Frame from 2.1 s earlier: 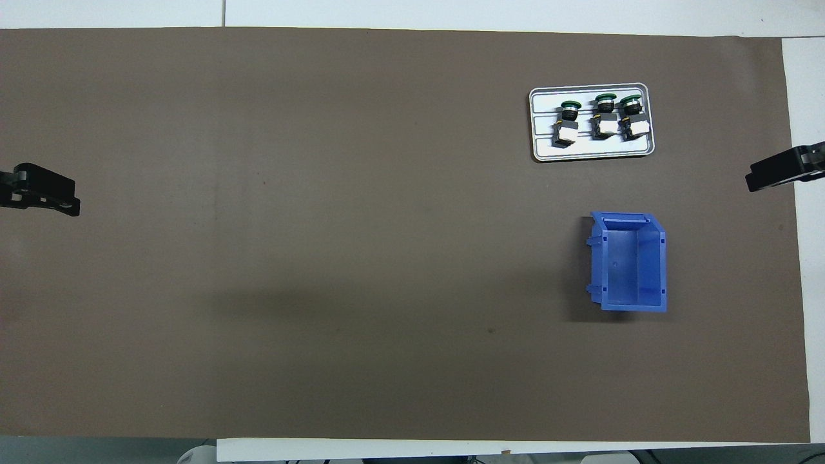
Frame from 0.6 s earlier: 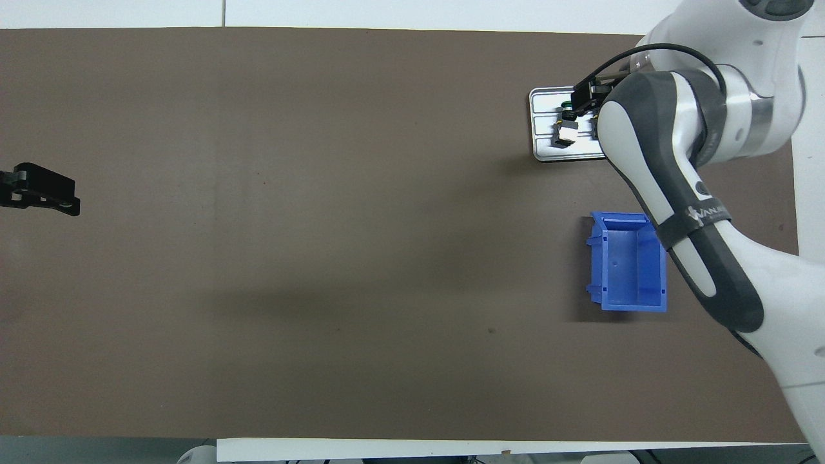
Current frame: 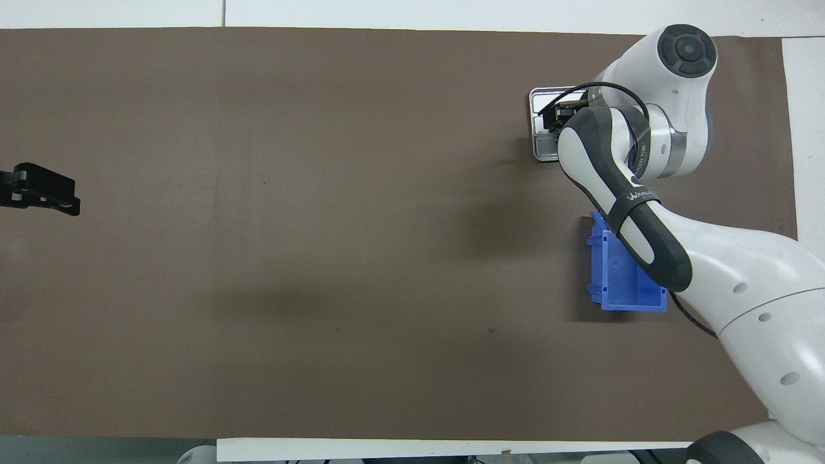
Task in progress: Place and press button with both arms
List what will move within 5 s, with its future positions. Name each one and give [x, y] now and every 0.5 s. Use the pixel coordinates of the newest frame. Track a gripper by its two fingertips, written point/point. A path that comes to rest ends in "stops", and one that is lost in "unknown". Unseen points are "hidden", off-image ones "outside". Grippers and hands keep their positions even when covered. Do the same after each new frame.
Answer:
robot's left gripper: [70, 207]/outside [70, 207]/outside [70, 206]/outside [70, 206]/outside [70, 206]/outside [69, 206]/outside [66, 206]/outside [66, 205]/outside [99, 200]/[25, 226] [199, 195]/[143, 236] [285, 188]/[249, 236]
robot's right gripper: [593, 123]/[551, 126] [583, 133]/[556, 135] [583, 124]/[563, 126] [537, 150]/[514, 148] [431, 216]/[413, 203] [387, 227]/[382, 208] [384, 238]/[379, 213] [420, 211]/[407, 159] [589, 187]/[549, 133] [776, 193]/[705, 166] [795, 189]/[721, 188]

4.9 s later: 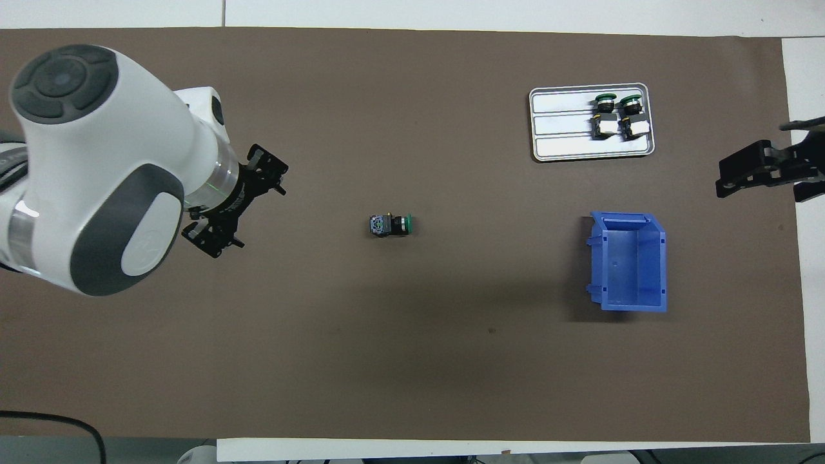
green push button: [391, 226] [391, 226] [391, 226] [391, 226] [391, 226] [391, 226] [391, 224] [391, 222] [391, 220] [373, 206] [370, 202]
robot's left gripper: [270, 191]/[230, 239] [340, 187]/[317, 235] [381, 197]/[366, 244] [391, 195]/[386, 239] [393, 194]/[389, 237] [399, 205]/[395, 243] [398, 208]/[396, 236] [398, 214]/[397, 229] [398, 208]/[396, 224] [379, 196]/[378, 213] [372, 194]/[371, 211]
robot's right gripper: [796, 194]/[722, 189] [803, 181]/[727, 187] stops

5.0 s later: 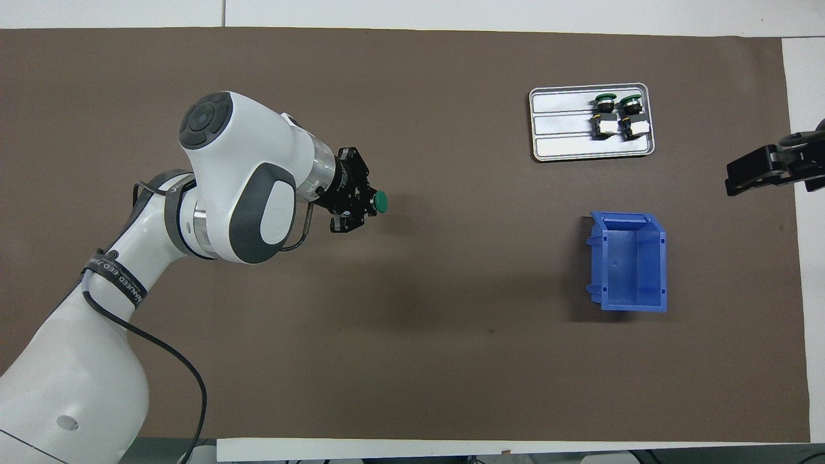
green push button: [370, 202] [373, 197] [375, 194] [372, 202] [369, 207] [368, 213] [367, 218] [366, 218] [364, 213] [349, 203] [347, 202]
robot's left gripper: [372, 193]/[370, 210] [376, 184]/[376, 202] [375, 185]/[376, 203] [373, 192]/[376, 209] [368, 196]/[372, 213] [367, 200]/[371, 216] [367, 206]/[370, 222] [365, 205]/[369, 224] [361, 200]/[368, 227] [349, 188]/[361, 233] [350, 184]/[362, 230]

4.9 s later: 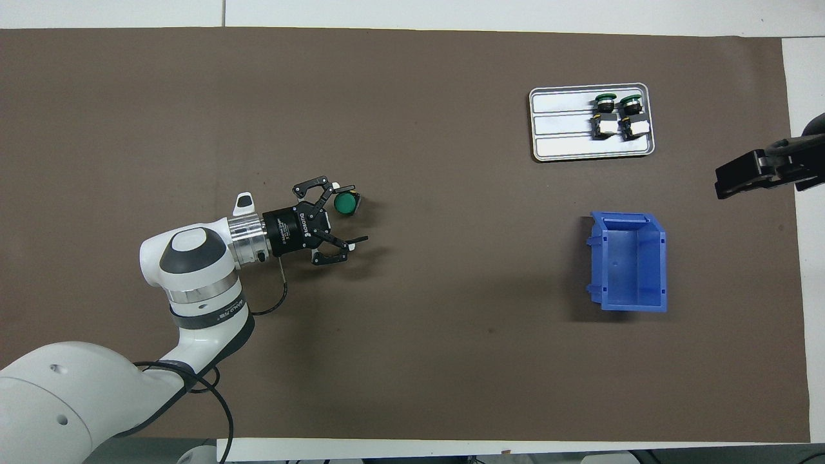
robot's left gripper: [351, 187]/[363, 232] [343, 176]/[356, 224] [339, 172]/[345, 223] [344, 162]/[345, 214] [338, 159]/[340, 211] [324, 148]/[325, 201] [339, 164]/[338, 187] [341, 174]/[339, 182] [347, 176]/[345, 183] [345, 187]/[343, 194] [346, 188]/[345, 194]
robot's right gripper: [796, 181]/[722, 190] [779, 181]/[709, 191] [724, 184]/[700, 189] [739, 181]/[691, 190] [743, 181]/[689, 191] [748, 180]/[688, 191] stops

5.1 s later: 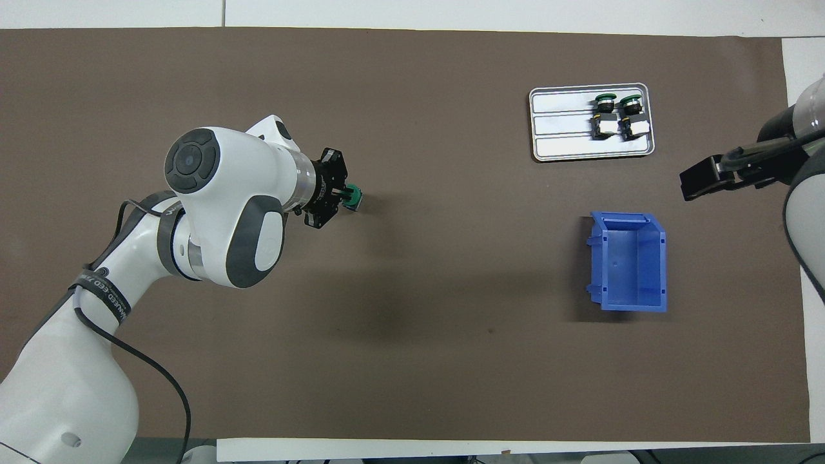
robot's left gripper: [347, 188]/[345, 194] [348, 189]/[346, 194] [326, 168]/[323, 178] [259, 136]/[245, 178] [181, 152]/[146, 196] [111, 182]/[54, 215] [59, 201]/outside [38, 192]/outside [40, 193]/outside [24, 197]/outside [31, 197]/outside
robot's right gripper: [754, 180]/[688, 192] [754, 180]/[687, 192] [757, 179]/[686, 192] [625, 174]/[558, 174] [435, 185]/[377, 175] [362, 200]/[315, 187] [368, 196]/[329, 185] [363, 198]/[343, 192] [423, 177]/[404, 176] [615, 182]/[594, 187] [646, 221]/[628, 226]

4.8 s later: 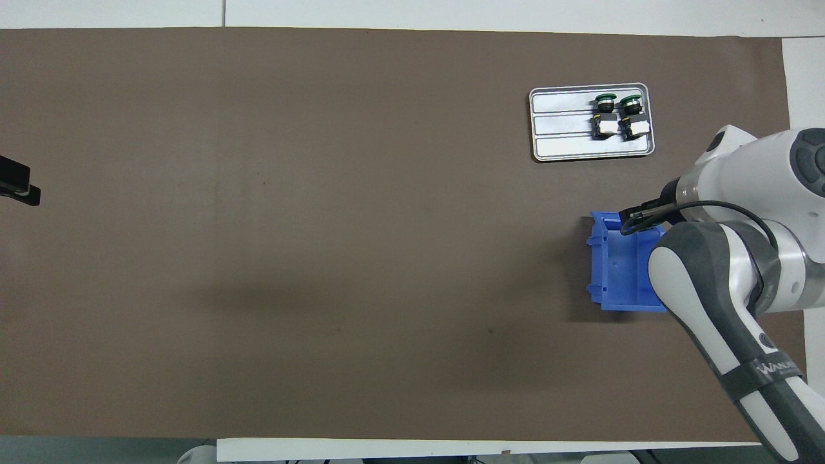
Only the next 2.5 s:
robot's left gripper: [29, 197]/outside [33, 198]/outside [53, 199]/outside [43, 199]/outside [42, 199]/outside [47, 192]/outside
robot's right gripper: [650, 212]/[631, 217] [637, 232]/[619, 237] [636, 236]/[617, 241] [639, 234]/[615, 241] [690, 200]/[637, 214] [782, 165]/[710, 181]

